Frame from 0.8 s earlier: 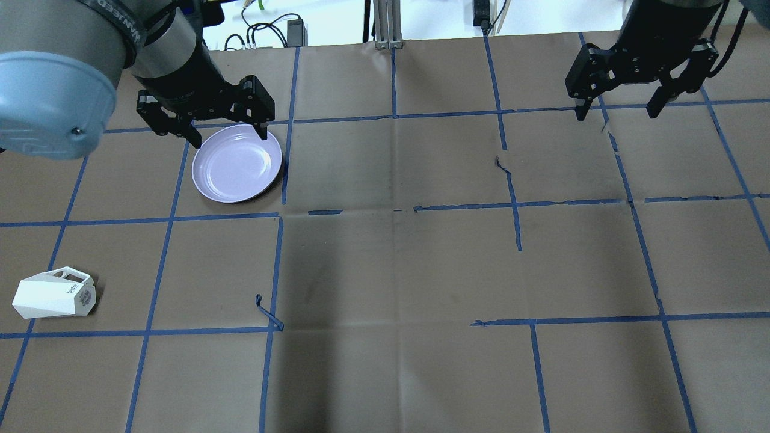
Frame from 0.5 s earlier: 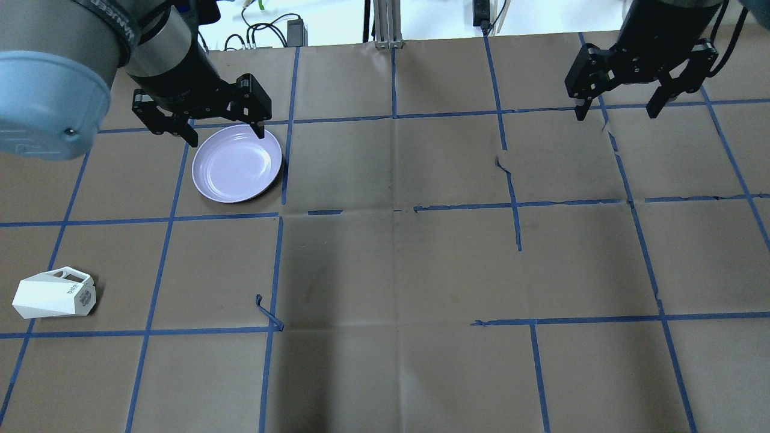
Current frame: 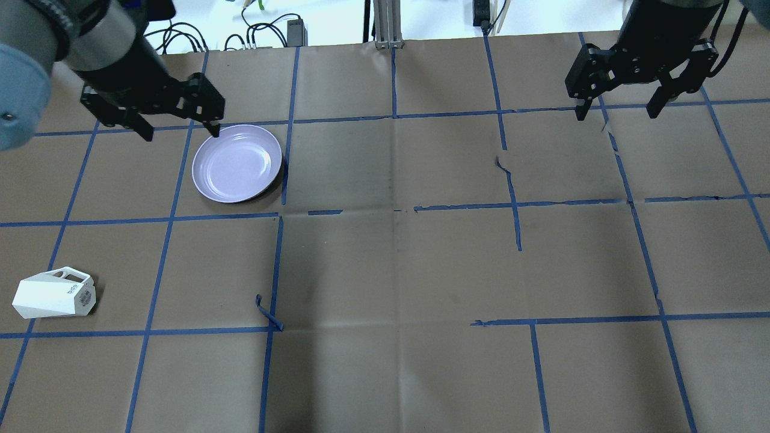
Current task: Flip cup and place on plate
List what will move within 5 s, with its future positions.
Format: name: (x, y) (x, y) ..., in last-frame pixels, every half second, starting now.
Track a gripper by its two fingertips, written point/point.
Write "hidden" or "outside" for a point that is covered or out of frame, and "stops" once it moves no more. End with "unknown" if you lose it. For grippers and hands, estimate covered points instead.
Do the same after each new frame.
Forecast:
white faceted cup: (55, 293) (55, 293) (55, 293) (55, 293) (55, 293) (55, 293) (55, 293) (55, 294) (32, 280) (9, 255) (37, 202)
robot's left gripper: (128, 135)/(188, 132) outside/(25, 171) outside outside outside (11, 298)/outside (36, 296)/(9, 287) (36, 290)/(29, 288) (11, 276)/(9, 276) outside (10, 182)/(9, 181)

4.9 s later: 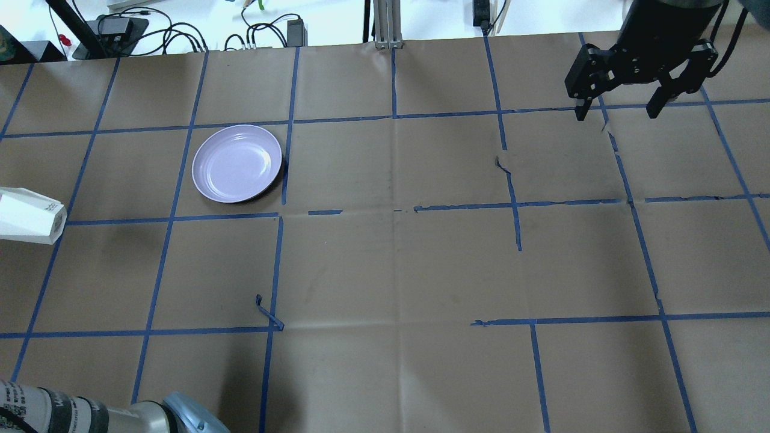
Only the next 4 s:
white faceted cup: (24, 215) (99, 136) (157, 103) (194, 135) (217, 151) (226, 155) (226, 151) stops
robot's left gripper: outside (93, 118)/(94, 117) (170, 87)/(172, 87) (209, 120)/(211, 120) (237, 148)/(238, 149) (232, 143)/(243, 145) (206, 125)/(246, 130) (174, 114)/(227, 115) (191, 130)/(252, 130)

